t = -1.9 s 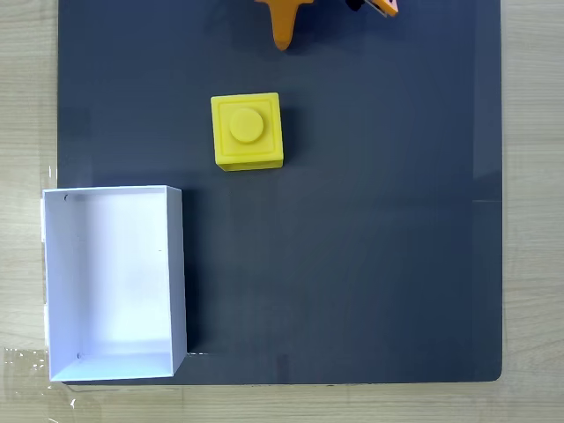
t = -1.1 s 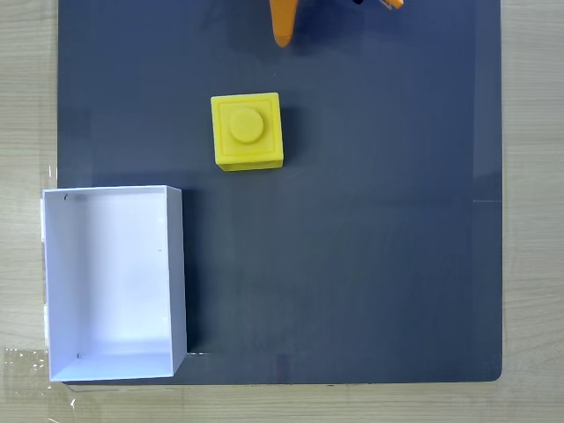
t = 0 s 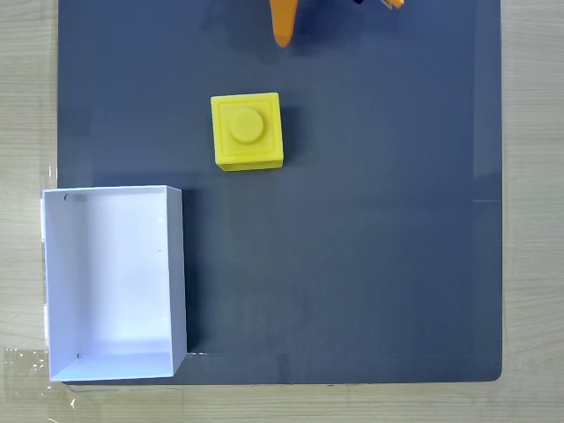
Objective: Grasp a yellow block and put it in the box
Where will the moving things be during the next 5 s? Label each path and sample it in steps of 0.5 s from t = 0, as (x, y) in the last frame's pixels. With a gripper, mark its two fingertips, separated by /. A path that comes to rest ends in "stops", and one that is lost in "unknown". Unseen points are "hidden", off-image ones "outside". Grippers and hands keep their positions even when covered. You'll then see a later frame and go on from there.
yellow block: (248, 131) (248, 131) (248, 131) (248, 131) (248, 131) (248, 131) (247, 131) (244, 147) (249, 224) (172, 253) (99, 268)
gripper: (282, 45)/(282, 45) (286, 53)/(286, 54) (327, 84)/(328, 85) (285, 69)/(292, 123) (270, 69)/(303, 167) (254, 87)/(279, 177) (249, 97)/(267, 170) (241, 122)/(250, 164) (265, 191)/(286, 244) (91, 257)/(79, 313) (106, 251)/(96, 299)

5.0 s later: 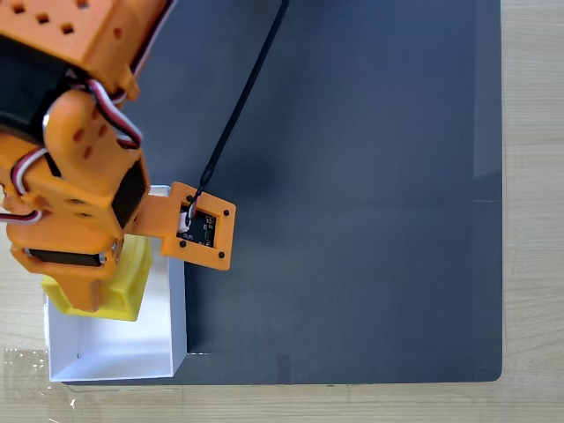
gripper: (106, 251)/(96, 299) (101, 245)/(91, 305) (98, 242)/(79, 355) (99, 180)/(67, 252) (308, 56)/(308, 57) (309, 25)/(309, 26) (296, 41)/(296, 41) (291, 43)/(291, 43) stops

